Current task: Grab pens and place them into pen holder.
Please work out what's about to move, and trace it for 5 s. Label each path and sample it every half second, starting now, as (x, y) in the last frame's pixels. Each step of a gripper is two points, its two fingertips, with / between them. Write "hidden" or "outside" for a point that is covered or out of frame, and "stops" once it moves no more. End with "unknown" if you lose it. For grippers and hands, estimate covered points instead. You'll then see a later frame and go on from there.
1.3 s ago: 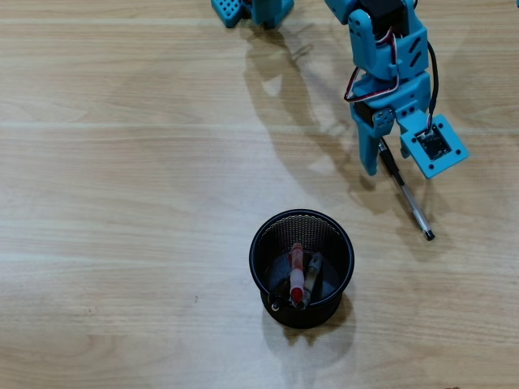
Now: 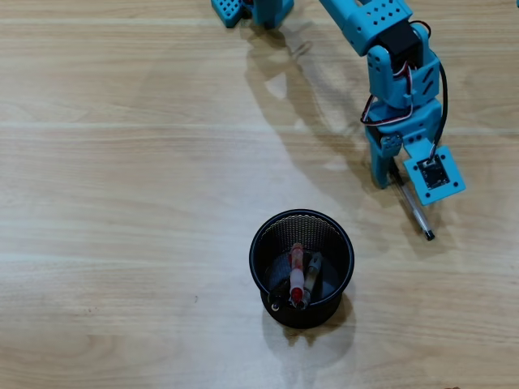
clear pen with black cap: (405, 189) (417, 183) (410, 167) (395, 130) (379, 94) (362, 57) (343, 72) (322, 125) (299, 197) (284, 276) (272, 280)
blue robot gripper: (383, 187)/(412, 172) (403, 178)/(414, 172) (395, 160)/(406, 156) (378, 124)/(391, 118) (361, 94)/(377, 86) (345, 64)/(362, 53) (327, 85)/(345, 76) (308, 141)/(326, 137) (288, 206)/(306, 204) (251, 263)/(290, 257) (268, 222)/(288, 220)

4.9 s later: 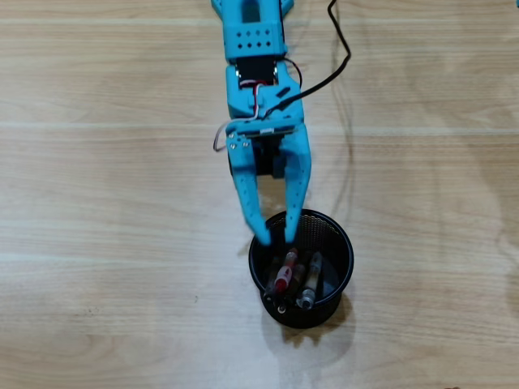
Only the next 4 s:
blue robot gripper: (267, 244)/(289, 241) (272, 133)/(281, 134) (275, 109)/(282, 110) (268, 95)/(273, 95) (254, 96)/(256, 93) (248, 96)/(251, 92) stops

